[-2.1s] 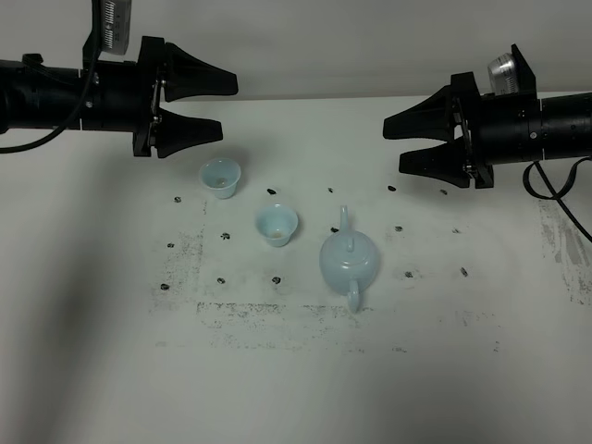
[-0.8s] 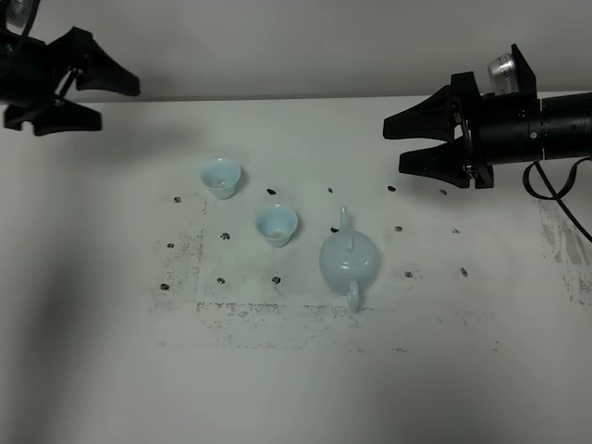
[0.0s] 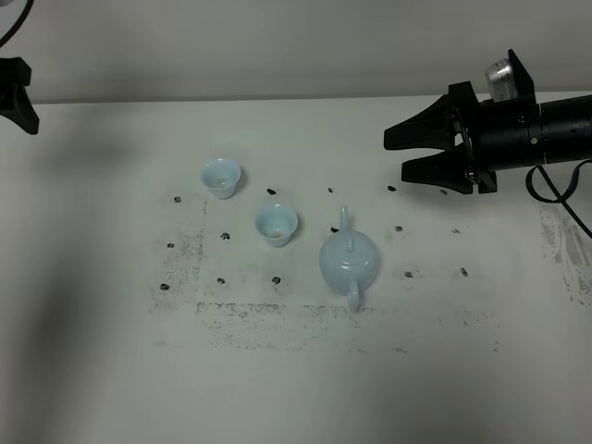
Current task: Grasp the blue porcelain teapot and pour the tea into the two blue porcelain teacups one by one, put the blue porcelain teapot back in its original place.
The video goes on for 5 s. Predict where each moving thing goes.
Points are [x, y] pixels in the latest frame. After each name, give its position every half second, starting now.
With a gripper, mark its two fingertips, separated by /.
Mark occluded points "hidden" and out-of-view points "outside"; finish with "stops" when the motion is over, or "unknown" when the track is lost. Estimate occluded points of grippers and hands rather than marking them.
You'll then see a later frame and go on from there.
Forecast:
right gripper: [385, 140]/[402, 172] [385, 140]/[402, 172] [385, 140]/[402, 172] [386, 141]/[403, 173] [418, 173]/[409, 200] [450, 206]/[416, 227] [470, 244]/[415, 260] [453, 301]/[392, 313] [419, 291]/[361, 300] [403, 288]/[348, 290] [394, 293]/[339, 295]

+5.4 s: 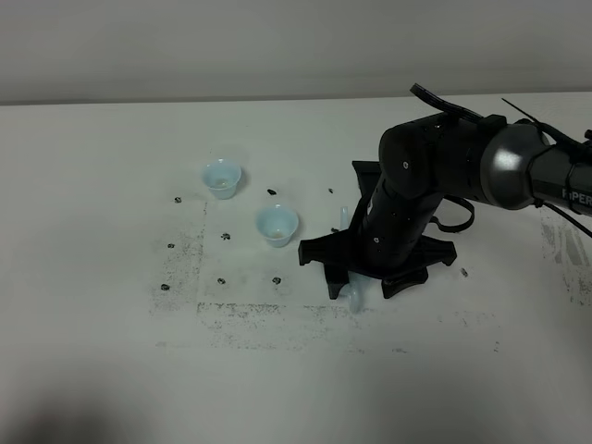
blue porcelain teapot: [350, 261] [350, 261] [350, 261] [352, 259] [358, 260] [360, 244] [352, 207] [330, 160] [298, 149] [265, 157] [251, 162]
right gripper: [387, 296]/[333, 298] [385, 297]/[332, 299] [382, 301]/[337, 303] [373, 301]/[351, 303] [378, 298]/[366, 301] [383, 279]/[372, 283] [384, 240]/[374, 245] [370, 185]/[362, 191] [340, 164]/[333, 170] [305, 164]/[300, 171] [292, 162]/[287, 170]

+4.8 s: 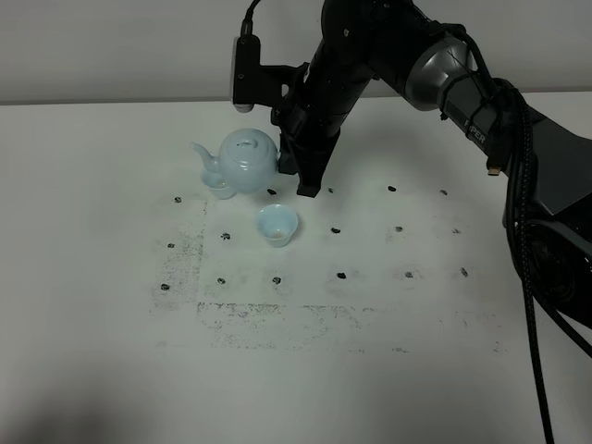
blue porcelain teapot: [247, 161] [262, 160] [271, 146] [272, 129] [267, 122] [265, 127] [265, 124] [261, 122] [258, 120] stops
right gripper: [288, 164]/[283, 171] [299, 159]/[296, 167] [307, 141]/[304, 149] [307, 120]/[304, 127] [300, 108]/[297, 116] [294, 108]/[291, 115] [290, 100]/[288, 107] [286, 98]/[283, 105] [282, 96]/[279, 103] stops

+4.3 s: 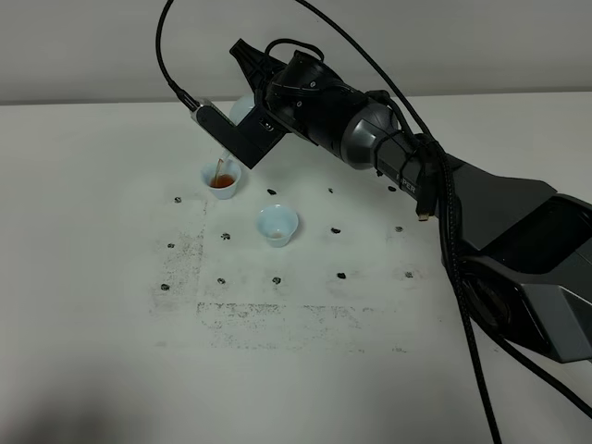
blue porcelain teapot: [255, 119] [255, 119] [255, 119] [255, 118] [256, 126] [256, 129] [258, 120] [279, 142] [277, 159] [285, 148] [302, 126]
right gripper: [279, 94]/[277, 102] [279, 94]/[277, 101] [279, 94]/[277, 101] [279, 93]/[277, 101] [283, 104]/[280, 111] [286, 111]/[283, 119] [292, 111]/[289, 118] [315, 141]/[312, 150] [311, 158]/[308, 165] [320, 145]/[316, 152] [338, 120]/[335, 127]

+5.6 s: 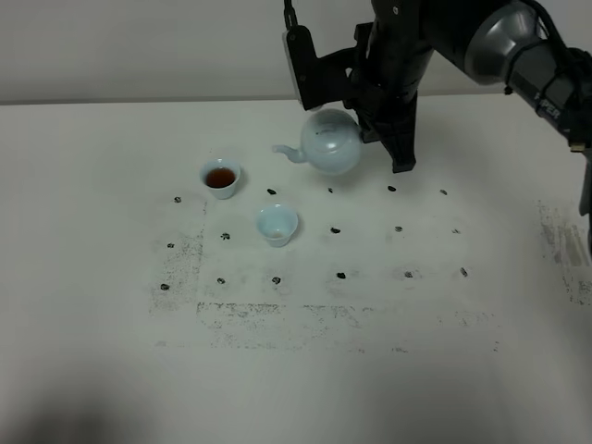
blue porcelain teapot: [330, 142] [338, 189] [338, 182] [314, 177] [321, 178] [321, 173] [322, 166] [320, 164] [317, 165] stops
right gripper: [368, 133]/[365, 141] [369, 169]/[366, 176] [368, 162]/[365, 169] [344, 156]/[341, 163] [350, 154]/[347, 162] [346, 147]/[343, 155] [346, 139]/[343, 146] [343, 136]/[340, 143] [340, 138]/[337, 145] stops

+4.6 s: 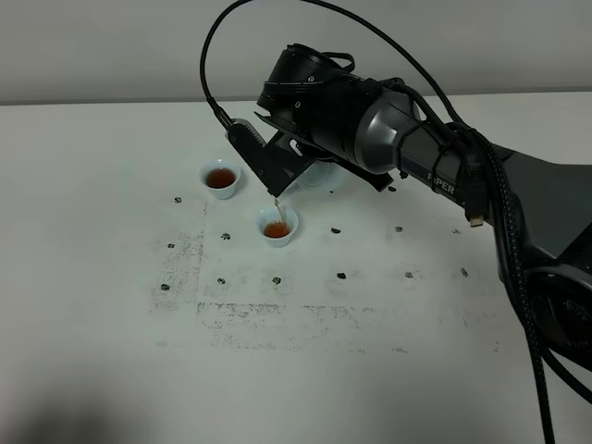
blue porcelain teapot: [316, 165] [314, 166] [313, 167] [313, 169] [313, 169] [312, 170] [311, 175] [309, 182] [309, 175] [310, 155] [331, 168]
right gripper: [339, 137]/[336, 144] [335, 138]/[333, 145] [333, 138]/[331, 146] [332, 139]/[330, 147] [332, 140]/[329, 147] [331, 140]/[329, 148] [331, 147]/[329, 154] [332, 156]/[329, 163] [336, 156]/[333, 164] [346, 149]/[342, 156] [368, 167]/[365, 174]

